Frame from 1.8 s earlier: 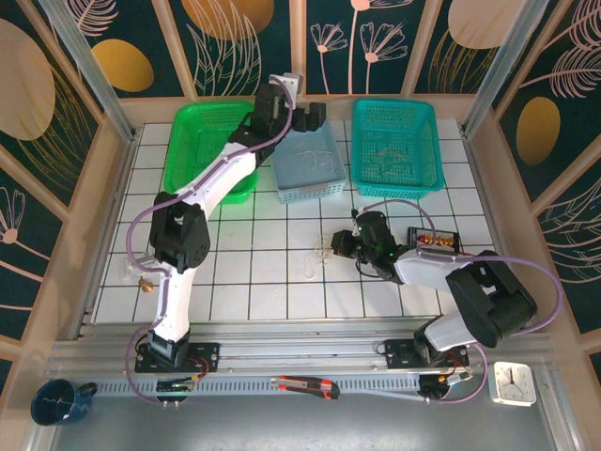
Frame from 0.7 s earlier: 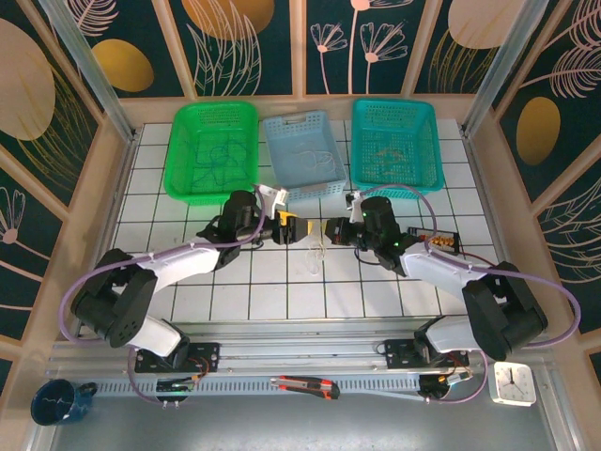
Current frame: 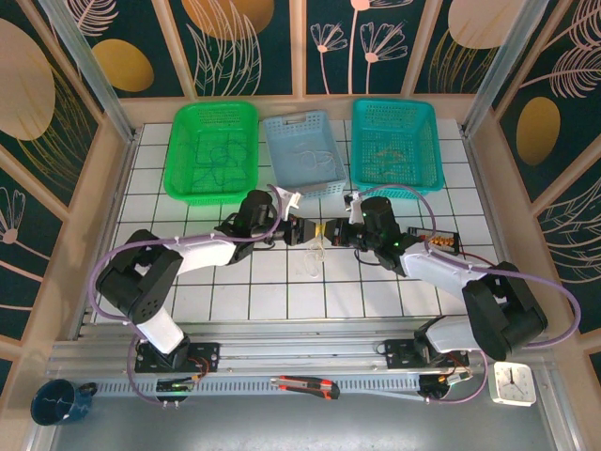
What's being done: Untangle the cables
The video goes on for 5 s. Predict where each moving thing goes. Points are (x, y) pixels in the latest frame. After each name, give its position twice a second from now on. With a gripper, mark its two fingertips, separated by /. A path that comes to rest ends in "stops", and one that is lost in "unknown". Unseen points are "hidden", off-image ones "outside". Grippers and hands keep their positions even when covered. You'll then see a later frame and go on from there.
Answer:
orange cable: (320, 243) (320, 243) (320, 224) (317, 211) (315, 204) (315, 203) (313, 197) (310, 178) (307, 181) (308, 185) (309, 188)
white cable: (315, 258) (315, 257) (313, 247) (312, 241) (311, 238) (310, 238) (306, 238) (306, 242) stops
robot's left gripper: (312, 224)/(319, 227) (316, 225)/(316, 225) (317, 205)/(317, 205) (310, 190)/(310, 190) (309, 190)/(309, 190) (309, 189)/(309, 189) (309, 185)/(309, 185) (296, 165)/(296, 165) (294, 169)/(294, 169) (299, 180)/(299, 180) (304, 185)/(304, 185)
robot's right gripper: (324, 228)/(324, 228) (321, 227)/(326, 228) (323, 236)/(328, 237) (323, 235)/(329, 236) (325, 225)/(338, 226) (321, 220)/(334, 220) (307, 216)/(316, 215) (310, 244)/(314, 244) (327, 211)/(333, 212) (334, 182)/(343, 182) (318, 175)/(326, 175)

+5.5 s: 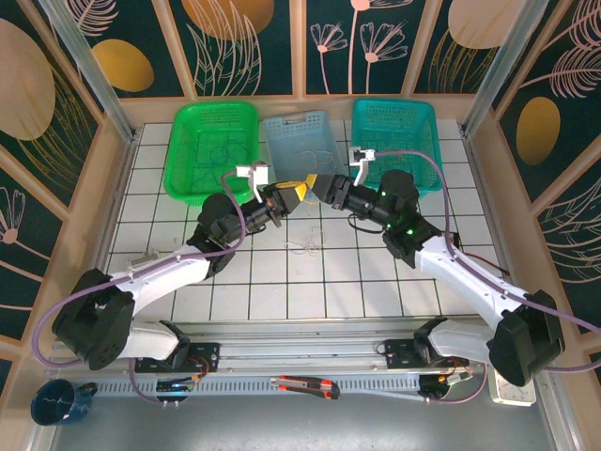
orange cable: (311, 192) (311, 192) (312, 189) (314, 184) (317, 181) (319, 179) (316, 179) (322, 177) (360, 166) (376, 172) (382, 162)
robot's left gripper: (304, 186)/(304, 186) (304, 186)/(304, 186) (304, 185)/(304, 185) (301, 183)/(311, 191) (292, 192)/(306, 199) (304, 190)/(314, 193) (311, 188)/(318, 189) (322, 194)/(323, 194) (316, 209)/(316, 209) (314, 207)/(315, 207) (308, 203)/(316, 205)
robot's right gripper: (308, 178)/(314, 178) (307, 179)/(312, 179) (308, 180)/(308, 180) (317, 168)/(317, 168) (325, 162)/(325, 162) (323, 159)/(323, 159) (321, 161)/(321, 161) (317, 162)/(317, 162) (383, 146)/(383, 146) (388, 152)/(388, 152) (397, 130)/(397, 130)

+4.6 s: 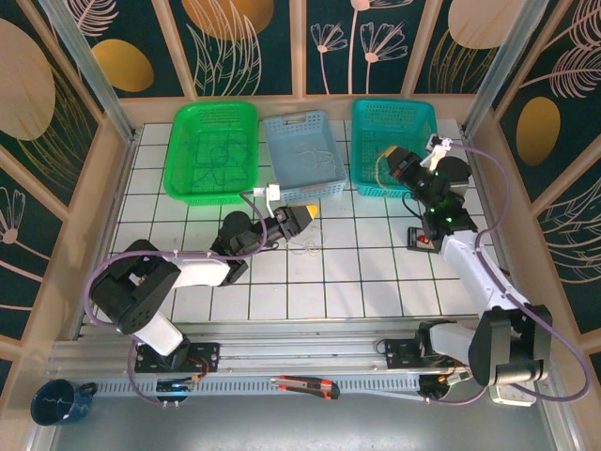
orange cable: (379, 173) (383, 160) (384, 163) (385, 160) (385, 160) (385, 160) (385, 160) (385, 160) (385, 160) (385, 160) hidden
white cable: (306, 244) (306, 244) (306, 244) (306, 244) (306, 244) (306, 244) (305, 244) (306, 236) (312, 215) (315, 199) (314, 192)
robot's left gripper: (313, 207)/(316, 207) (306, 201)/(315, 204) (293, 201)/(307, 205) (286, 205)/(304, 207) (267, 204)/(288, 201) (267, 206)/(288, 201) (269, 205)/(288, 201) (268, 205)/(288, 201) (270, 211)/(291, 212) (277, 217)/(290, 210) (289, 214)/(287, 197)
robot's right gripper: (390, 150)/(390, 150) (398, 127)/(398, 127) (389, 118)/(403, 129) (365, 143)/(380, 151) (324, 223)/(337, 223) (316, 233)/(329, 231) (319, 230)/(324, 229) (324, 215)/(324, 215) (323, 189)/(323, 188) (332, 173)/(332, 173) (334, 157)/(334, 158)

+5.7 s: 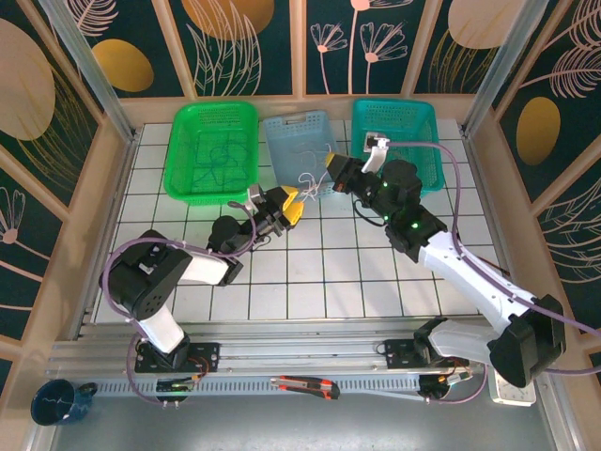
white cable: (312, 183) (323, 184) (335, 184) (345, 187) (340, 186) (334, 185) (323, 176) (308, 148) (306, 130) (305, 138) (304, 154)
robot's left gripper: (302, 202)/(297, 191) (299, 197)/(298, 195) (280, 205)/(280, 205) (253, 201)/(253, 201) (226, 197)/(226, 197) (219, 184)/(219, 184) (229, 154)/(229, 154) (247, 98)/(247, 98) (268, 59)/(268, 59) (280, 72)/(280, 72) (266, 89)/(294, 85)
robot's right gripper: (329, 156)/(329, 156) (329, 157)/(329, 157) (386, 151)/(386, 151) (435, 164)/(435, 164) (460, 178)/(460, 178) (458, 183)/(458, 183) (421, 185)/(421, 186) (368, 186)/(368, 186) (328, 150)/(339, 158) (335, 144)/(354, 154) (370, 147)/(392, 162)

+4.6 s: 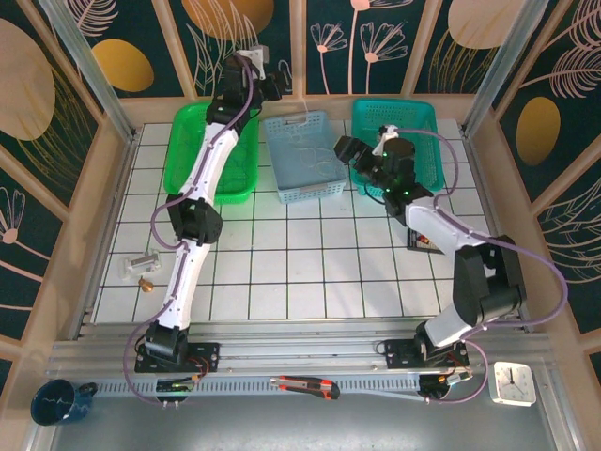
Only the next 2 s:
white cable: (305, 139) (303, 157) stops
robot's left gripper: (279, 77)/(282, 76) (263, 83)/(292, 79) (166, 59)/(212, 58) (164, 224)/(199, 220) (157, 214)/(191, 207)
robot's right gripper: (339, 142)/(358, 153) (373, 147)/(396, 162) (398, 177)/(430, 188) (407, 205)/(438, 213) (412, 204)/(443, 211)

